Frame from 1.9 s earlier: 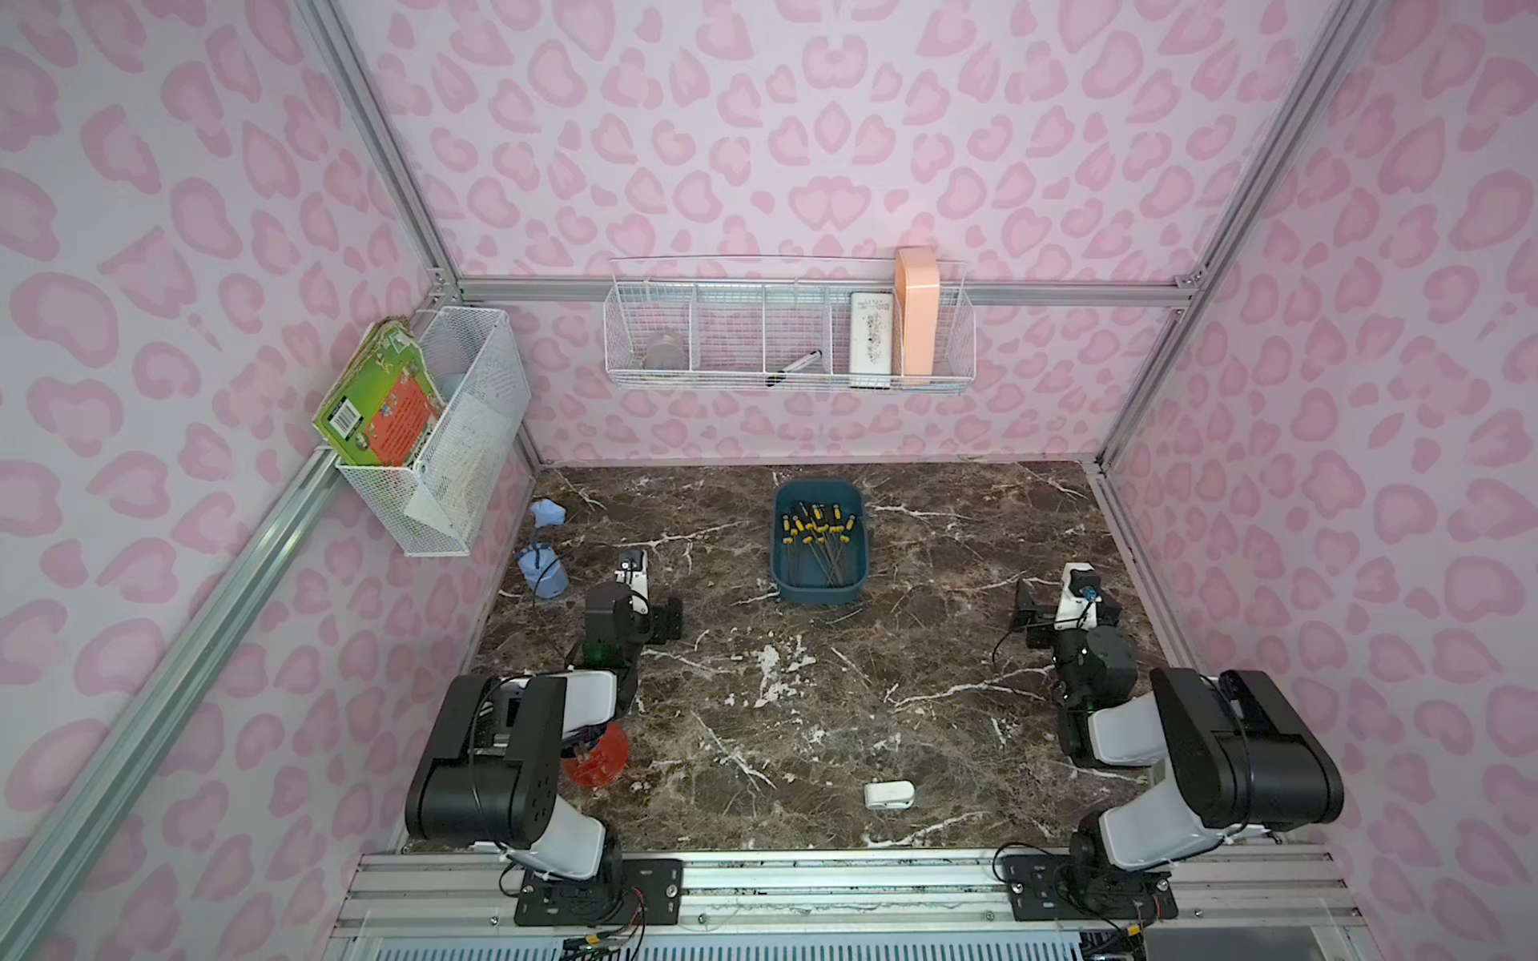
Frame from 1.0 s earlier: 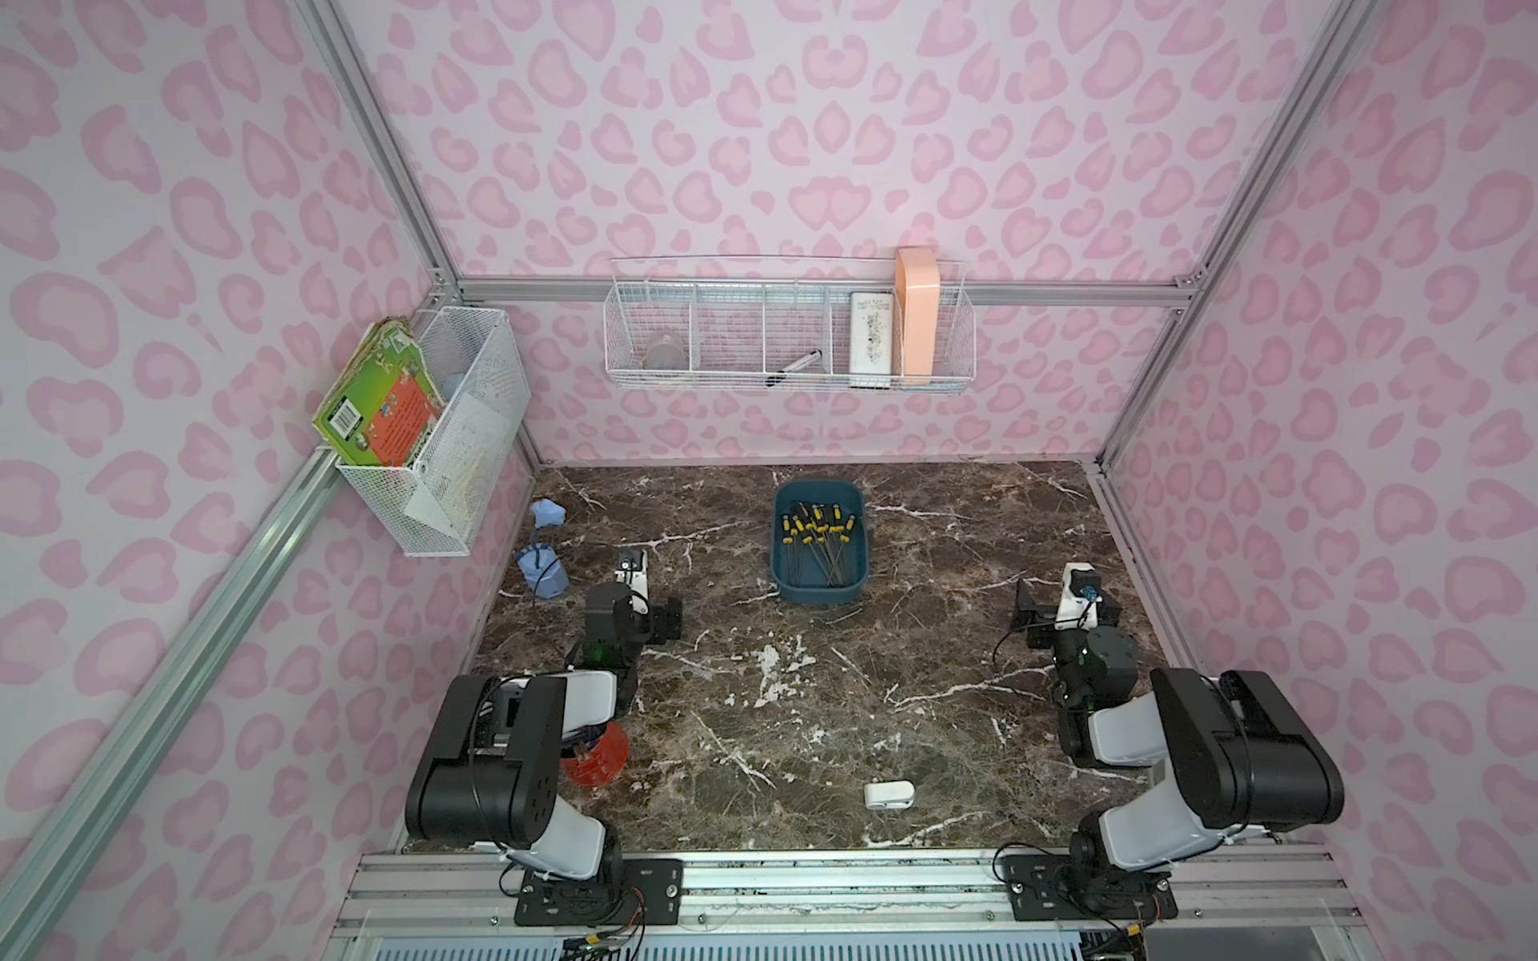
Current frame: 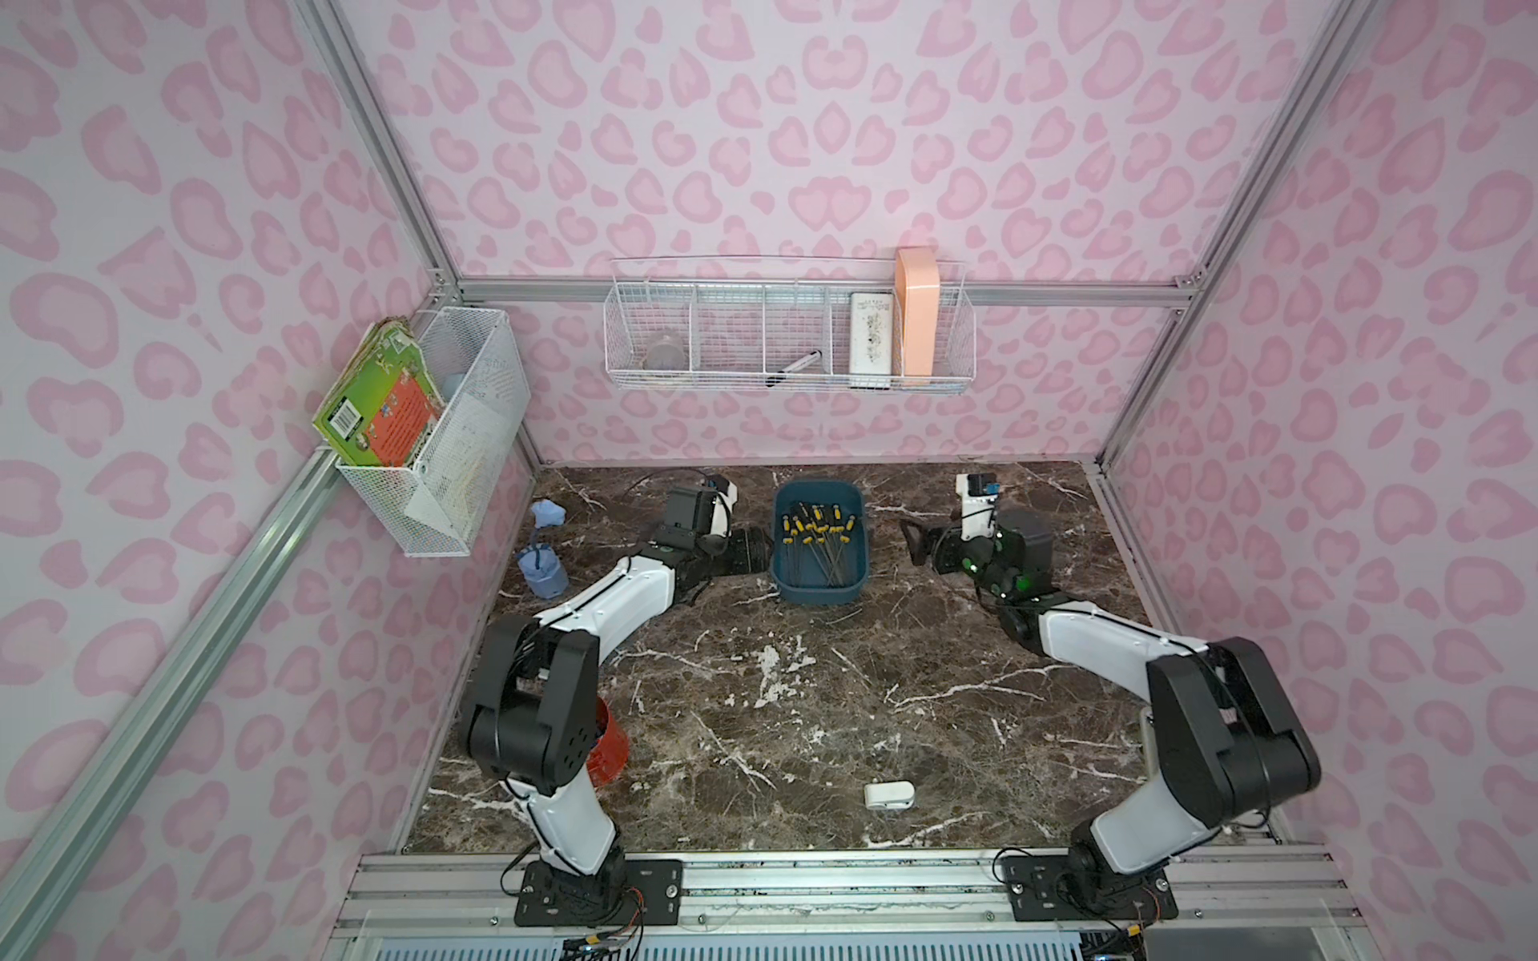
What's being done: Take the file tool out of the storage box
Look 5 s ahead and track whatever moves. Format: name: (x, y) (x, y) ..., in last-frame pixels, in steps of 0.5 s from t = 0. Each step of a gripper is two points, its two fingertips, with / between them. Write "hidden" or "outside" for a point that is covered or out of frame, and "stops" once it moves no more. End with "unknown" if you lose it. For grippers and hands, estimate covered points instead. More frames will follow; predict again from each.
teal storage box: (819, 541) (819, 541) (818, 551) (814, 576) (815, 606) (820, 623) stops
file with yellow-black handle: (827, 543) (827, 543) (826, 553) (823, 578) (825, 607) (830, 624) stops
file with yellow-black handle: (817, 541) (817, 541) (815, 551) (811, 576) (813, 605) (818, 622) stops
file with yellow-black handle: (829, 545) (829, 545) (828, 556) (824, 581) (825, 610) (830, 627) stops
robot's left gripper: (735, 549)/(774, 546) (753, 562)/(780, 559) (771, 561)/(780, 560) (766, 596)/(770, 595) (770, 639)/(779, 639) (771, 655)/(782, 655) (768, 649)/(790, 650) (751, 630)/(791, 635) (765, 617)/(802, 622) (769, 626)/(805, 630) (774, 627)/(809, 633)
robot's right gripper: (904, 521)/(949, 515) (856, 537)/(887, 533) (848, 550)/(861, 548) (844, 585)/(852, 583) (851, 629)/(861, 626) (859, 643)/(869, 640) (859, 650)/(877, 645) (857, 622)/(881, 614) (823, 604)/(845, 595) (819, 604)/(831, 600) (816, 603)/(831, 597)

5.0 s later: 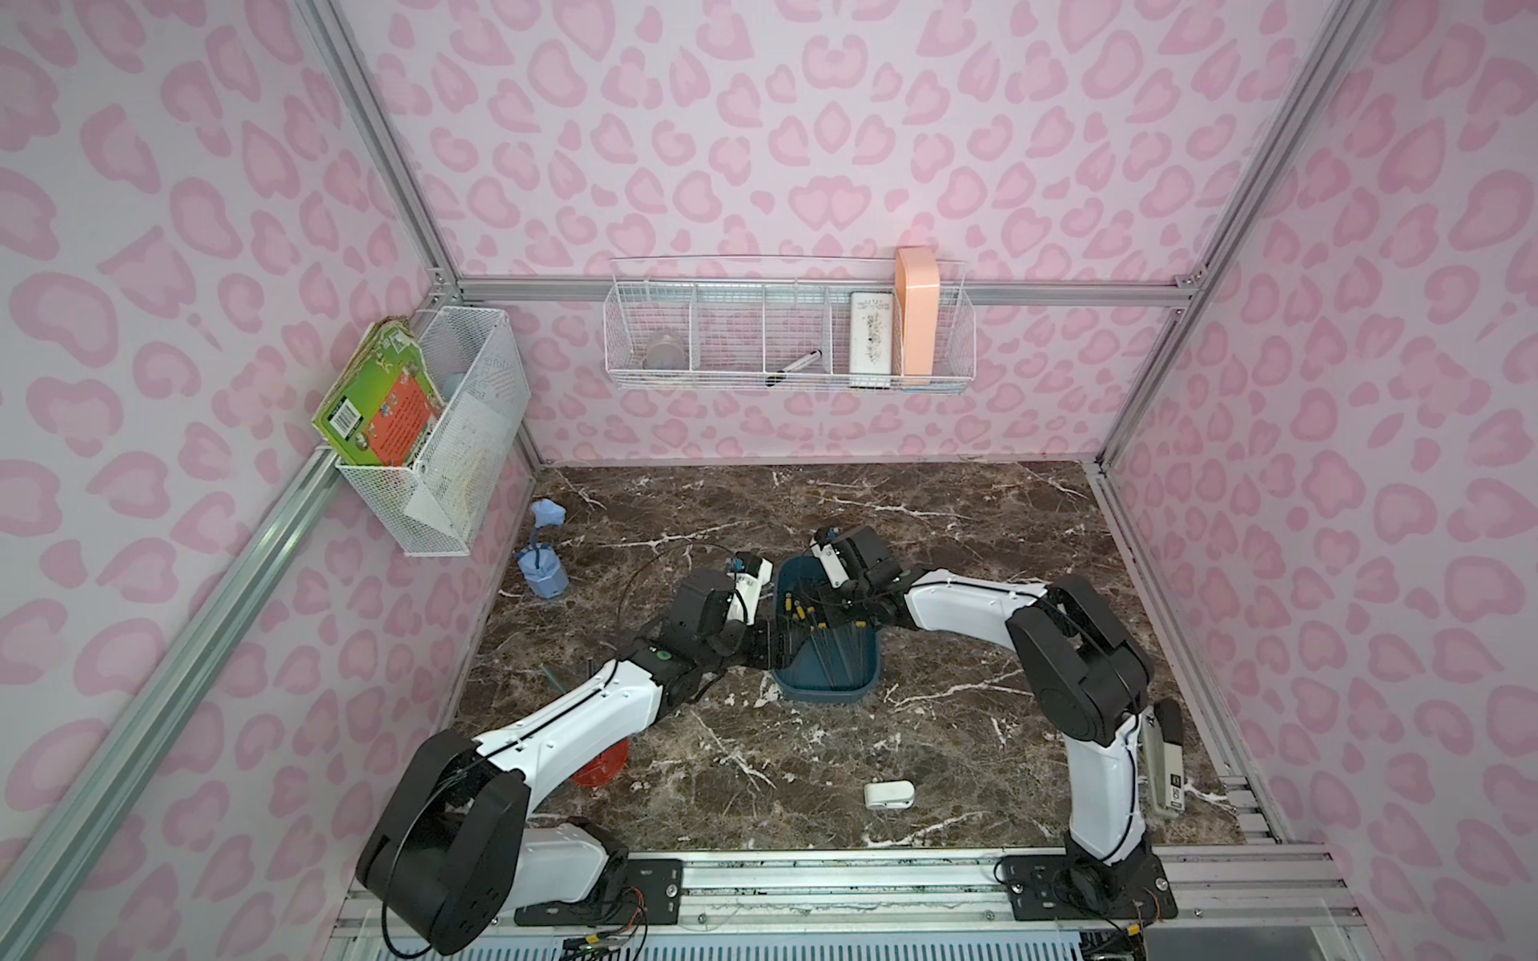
file with yellow-black handle: (836, 627) (839, 622) (840, 589) (834, 569) (831, 575) (830, 579) (833, 579) (747, 573) (748, 605) (752, 623) (752, 625)
robot's left gripper: (774, 628)/(809, 633) (778, 628)/(813, 633) (788, 625)/(822, 633) (829, 630)/(859, 646) (839, 625)/(861, 636) (842, 625)/(850, 629) (842, 632)/(844, 633) (751, 620)/(753, 620) (731, 660)/(733, 660) (739, 667)/(741, 667) (742, 671)/(744, 671)
robot's right gripper: (815, 603)/(831, 597) (820, 595)/(828, 592) (831, 550)/(836, 548) (824, 530)/(828, 528) (821, 540)/(825, 538) (820, 547)/(824, 545) (826, 551)/(834, 546) (830, 549)/(853, 537) (830, 566)/(854, 557) (820, 590)/(840, 583) (816, 593)/(835, 586)

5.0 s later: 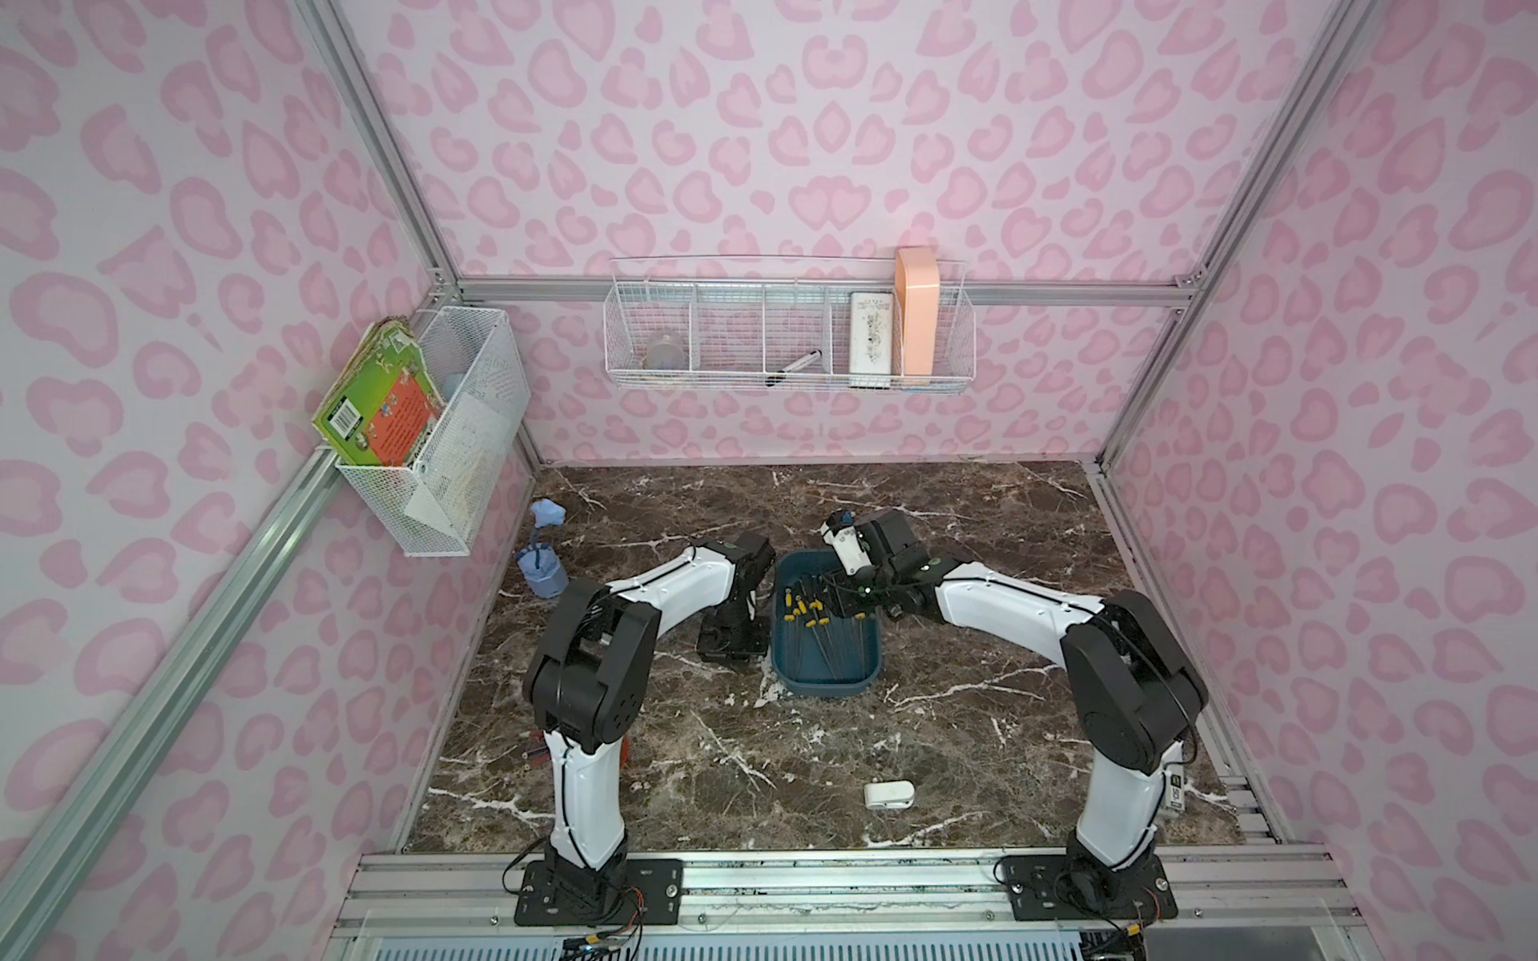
file with yellow-black handle: (827, 620) (827, 620) (827, 620) (827, 621) (827, 624) (834, 620) (850, 596) (847, 591) stops
robot's left gripper: (742, 671)/(744, 671) (737, 678)/(746, 678) (739, 676)/(757, 677) (727, 671)/(744, 672) (752, 662)/(770, 664) (761, 655)/(778, 657) (773, 642)/(795, 648) (824, 625)/(846, 638) (848, 626)/(864, 636) (856, 634)/(866, 641) (862, 639)/(864, 640)
robot's right gripper: (816, 593)/(835, 586) (811, 600)/(830, 592) (804, 592)/(821, 585) (805, 594)/(820, 587) (800, 592)/(813, 586) (806, 589)/(811, 587) (821, 565)/(825, 563) (828, 542)/(832, 540) stops

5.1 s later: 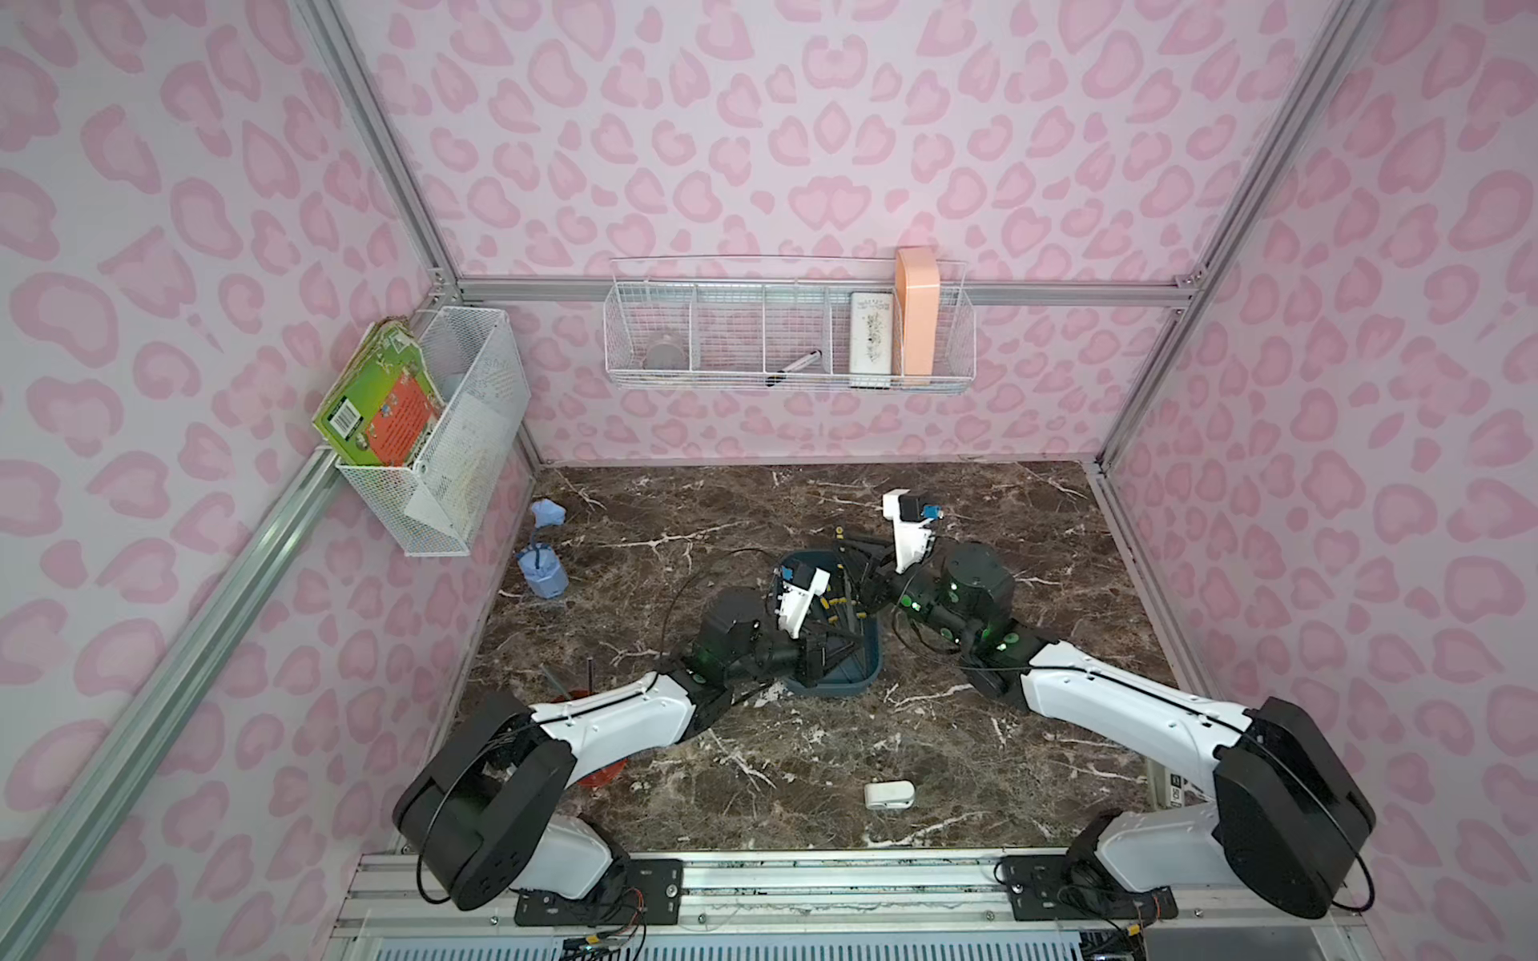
file with yellow-black handle: (846, 581) (802, 573) (728, 598) hidden hidden hidden hidden hidden (728, 625) stops
robot's left gripper: (860, 640)/(862, 641) (823, 627)/(825, 628) (708, 676)/(711, 676) (707, 681)/(709, 681) (710, 686)/(712, 686) (710, 682)/(712, 682) (707, 685)/(714, 686) (703, 679)/(721, 680) (718, 649)/(752, 650) (730, 631)/(772, 633) (728, 631)/(769, 634)
robot's right gripper: (831, 543)/(839, 539) (838, 545)/(857, 534) (857, 553)/(877, 540) (858, 560)/(878, 548) (851, 565)/(872, 552) (847, 570)/(867, 558) (837, 574)/(856, 562) (815, 585)/(833, 574) (805, 593)/(824, 583) (796, 610)/(815, 599) (800, 605)/(806, 601)

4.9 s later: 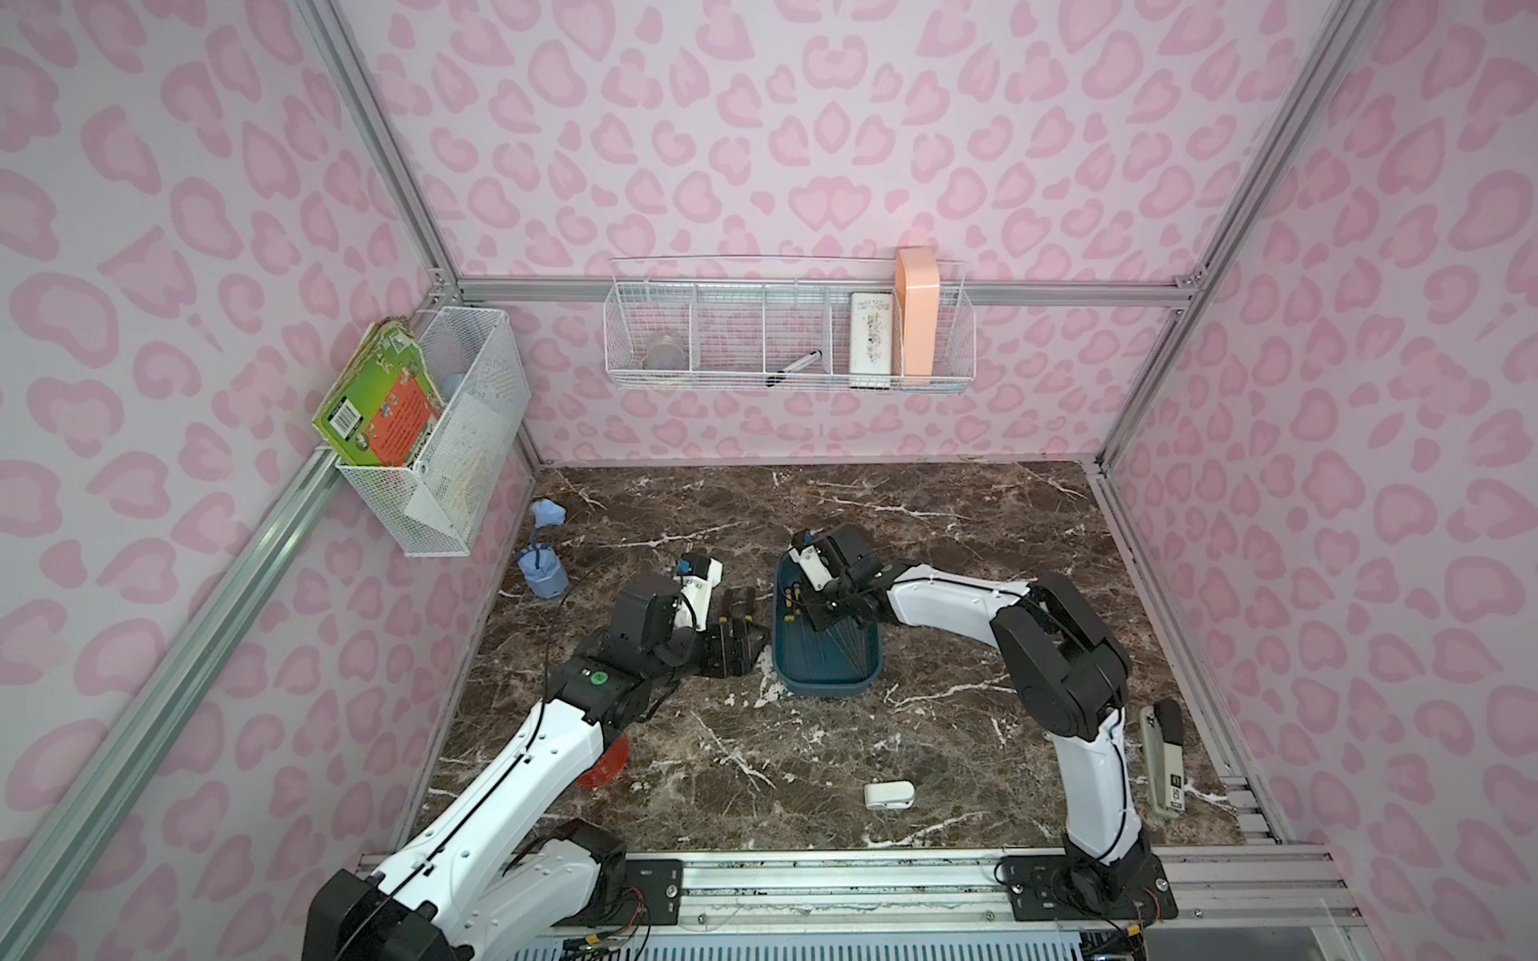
file with yellow-black handle: (836, 627) (839, 627) (839, 617) (841, 627) (839, 622) (839, 622) (843, 622) (835, 624) (786, 602) (704, 613) hidden
robot's left gripper: (728, 631)/(769, 634) (733, 635)/(773, 637) (773, 643)/(811, 651) (811, 651)/(842, 669) (842, 655)/(861, 672) (844, 654)/(858, 667) (851, 663)/(855, 667) (847, 669)/(848, 671) (783, 665)/(785, 665) (685, 688)/(688, 689) (684, 690)/(687, 690)
robot's right gripper: (800, 607)/(809, 602) (800, 591)/(804, 588) (802, 554)/(806, 552) (820, 562)/(822, 559) (824, 558)/(827, 555) (824, 558)/(827, 555) (829, 556)/(832, 553) (830, 562)/(835, 555) (848, 563)/(865, 544) (852, 560)/(872, 543) (843, 570)/(863, 554)

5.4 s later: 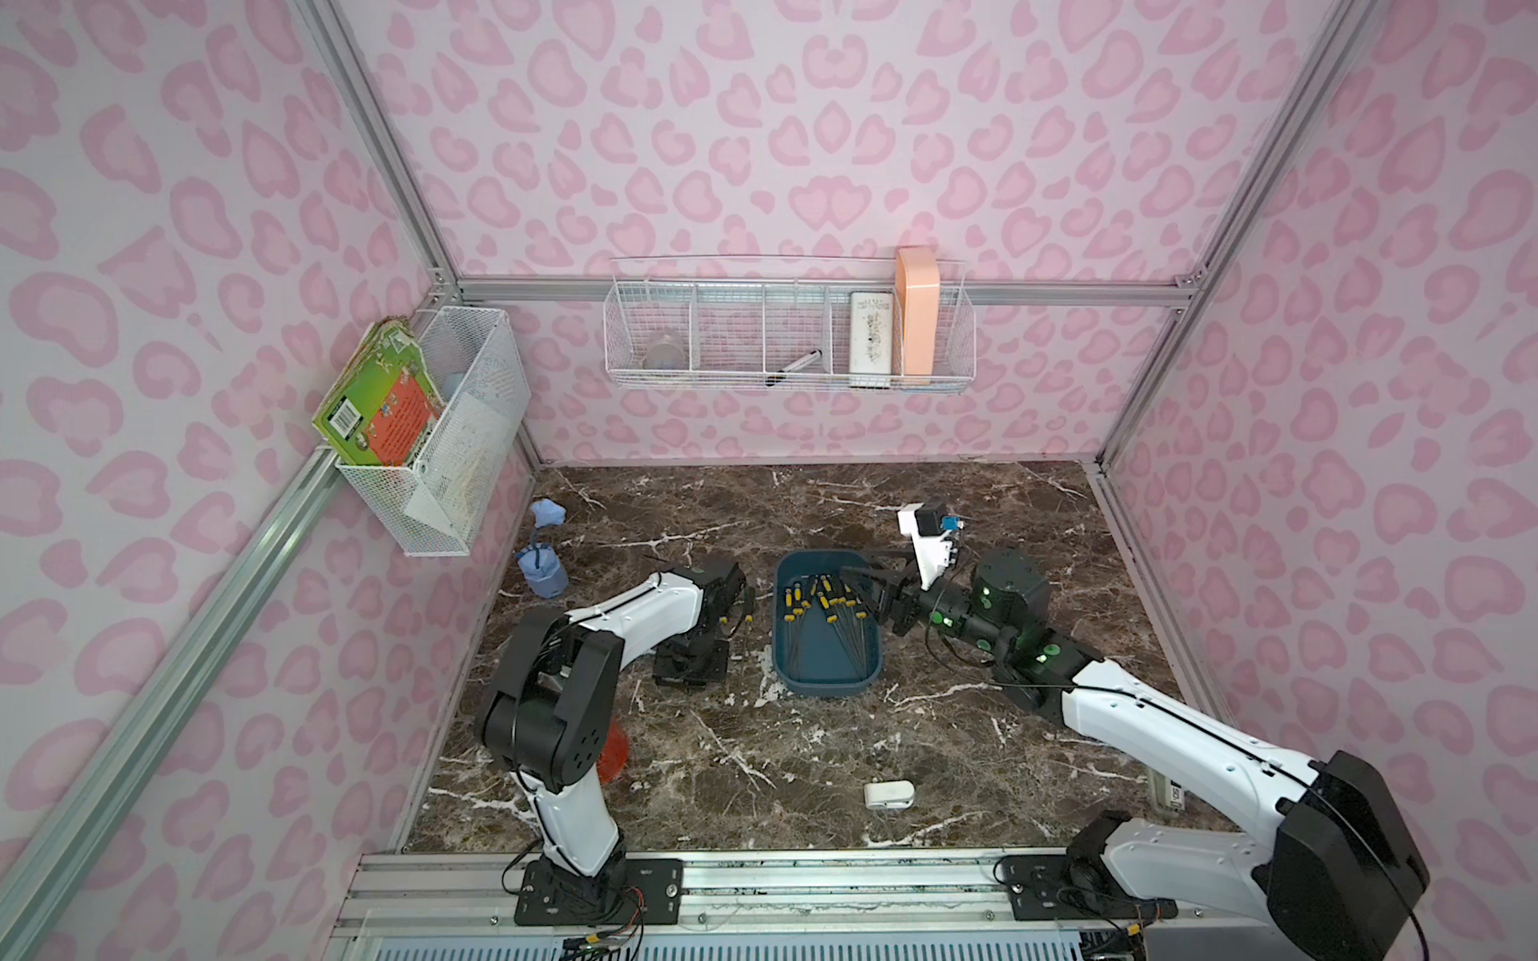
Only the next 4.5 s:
robot's left gripper: (688, 690)/(690, 691) (681, 692)/(684, 693) (681, 692)/(688, 693) (681, 687)/(694, 689) (691, 671)/(720, 674) (723, 646)/(769, 650) (749, 627)/(788, 640) (764, 629)/(800, 644) stops
robot's right gripper: (842, 571)/(861, 556) (843, 571)/(862, 556) (841, 573)/(861, 557) (841, 573)/(860, 557) (830, 578)/(850, 564) (825, 585)/(842, 579) (812, 599)/(824, 594) stops

